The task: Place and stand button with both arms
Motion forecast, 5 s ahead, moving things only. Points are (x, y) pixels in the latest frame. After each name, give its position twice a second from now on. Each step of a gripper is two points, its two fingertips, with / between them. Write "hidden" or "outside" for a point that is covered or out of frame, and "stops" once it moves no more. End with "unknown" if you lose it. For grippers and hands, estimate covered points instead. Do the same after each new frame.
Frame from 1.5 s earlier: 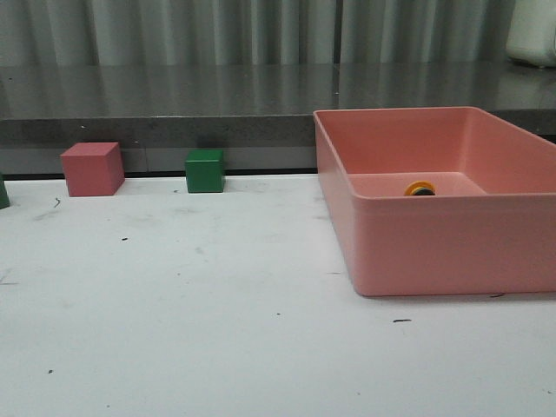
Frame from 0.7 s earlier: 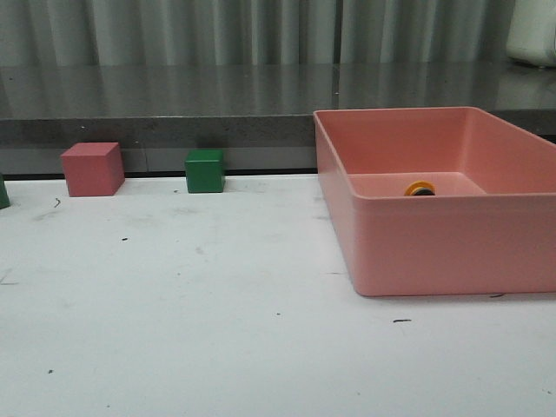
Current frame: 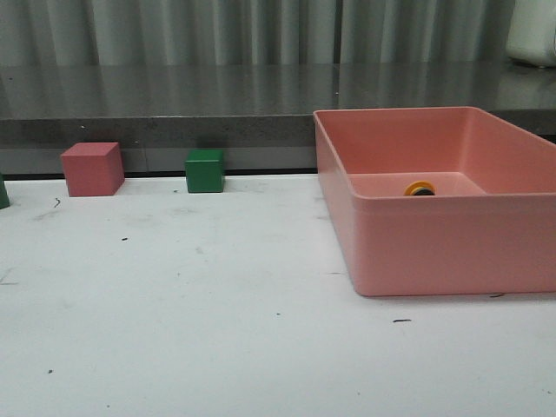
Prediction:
yellow-capped push button: (426, 207) (426, 207) (426, 207) (426, 207) (426, 207) (426, 207) (426, 207) (429, 204) (389, 168) (286, 93) (182, 146)
robot's right gripper: outside outside outside outside outside (429, 105)/(494, 112) (406, 182)/(463, 188) (412, 213)/(446, 216) (419, 146)/(453, 150) (314, 33)/(351, 41) (95, 152)/(143, 159)

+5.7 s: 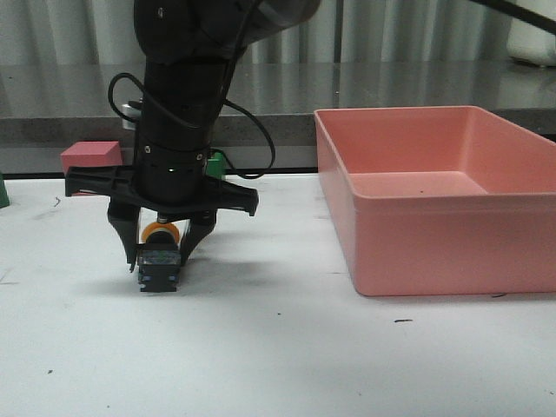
robot's left gripper: outside outside outside outside outside outside outside outside (61, 154)/(127, 144) (107, 231)/(168, 224) (129, 262)/(186, 256)
robot's right gripper: (136, 258)/(177, 261) (114, 201)/(172, 208) (142, 85)/(142, 85) outside outside outside outside stops

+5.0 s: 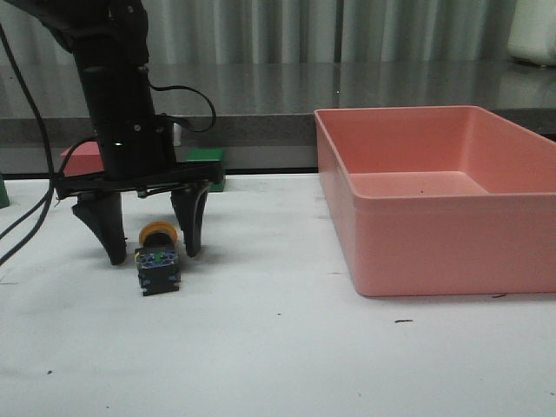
yellow-capped push button: (158, 259) (139, 221) (120, 183) (93, 187) (99, 228) (101, 242) (93, 248) stops
robot's left gripper: (129, 262)/(186, 255) (146, 256)/(177, 252) (135, 171)/(166, 170) (86, 166)/(117, 167) (95, 205)/(123, 211) (94, 220)/(123, 226) (77, 212)/(125, 221) (51, 152)/(104, 155) outside outside outside

